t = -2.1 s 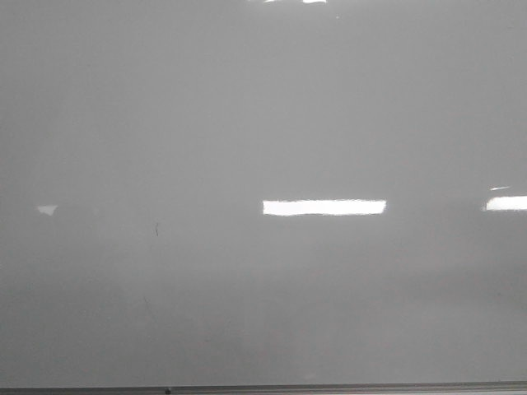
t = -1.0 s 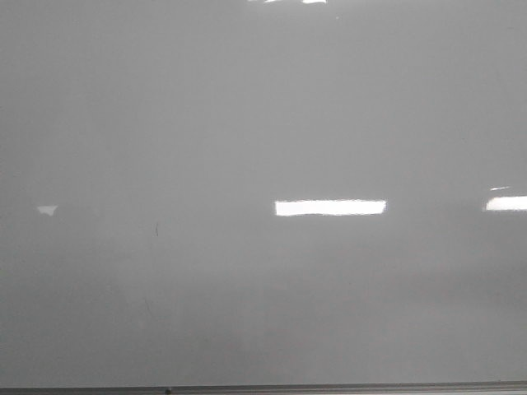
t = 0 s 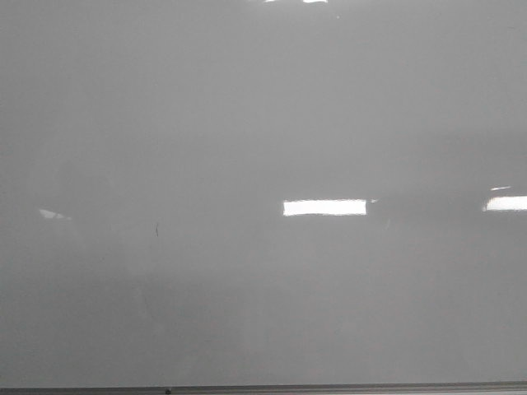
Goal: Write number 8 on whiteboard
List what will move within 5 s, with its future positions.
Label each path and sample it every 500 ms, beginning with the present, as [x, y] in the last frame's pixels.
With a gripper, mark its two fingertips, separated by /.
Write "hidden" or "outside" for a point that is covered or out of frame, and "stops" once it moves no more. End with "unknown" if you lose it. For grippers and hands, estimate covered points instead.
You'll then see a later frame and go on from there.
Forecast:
robot's left gripper: outside outside outside outside outside/[1, 226] outside outside [89, 211]/[86, 222] [137, 230]/[128, 247] stops
robot's right gripper: outside outside outside outside outside outside outside outside [390, 80]/[390, 67] [145, 124]/[194, 109] [157, 155]/[175, 147]

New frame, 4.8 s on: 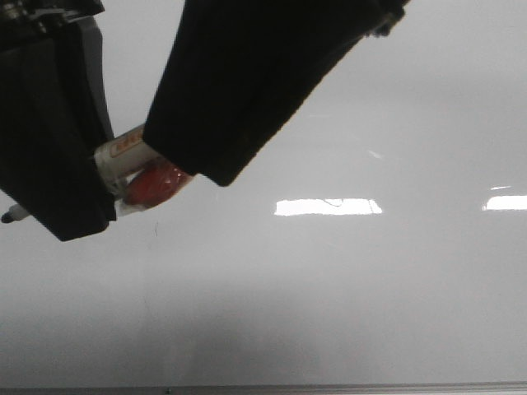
whiteboard marker with red attachment: [152, 144] [152, 146] [283, 137] [313, 116] [266, 100] [252, 140] [244, 208] [216, 231] [259, 134] [235, 53] [179, 42]
robot's left gripper: [136, 231]/[126, 248] [135, 231]/[126, 249] [148, 192]/[135, 262] outside outside outside outside outside outside outside outside
robot's right gripper: [141, 148]/[179, 134] [158, 157]/[177, 149] [279, 147]/[287, 143] [346, 94]/[358, 93] [273, 101]/[288, 101] [243, 150]/[258, 150] [300, 224]/[313, 222] [216, 237]/[232, 232] [295, 135]/[309, 135] [221, 97]/[236, 96] [236, 49]/[238, 34]

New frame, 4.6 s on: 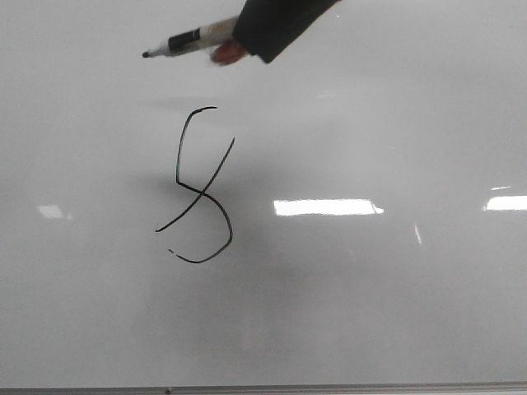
whiteboard marker with red attachment: [221, 35] [164, 45] [108, 56] [56, 69] [17, 92] hidden hidden hidden hidden hidden hidden
robot's left gripper: outside [16, 77]/[17, 113] [81, 101]/[70, 146] [76, 116]/[73, 130] [31, 153]/[32, 163] outside outside outside outside outside outside
robot's right gripper: [233, 40]/[246, 35] [198, 56]/[200, 39] [111, 58]/[115, 36] [100, 55]/[104, 33] [170, 16]/outside outside outside outside stops

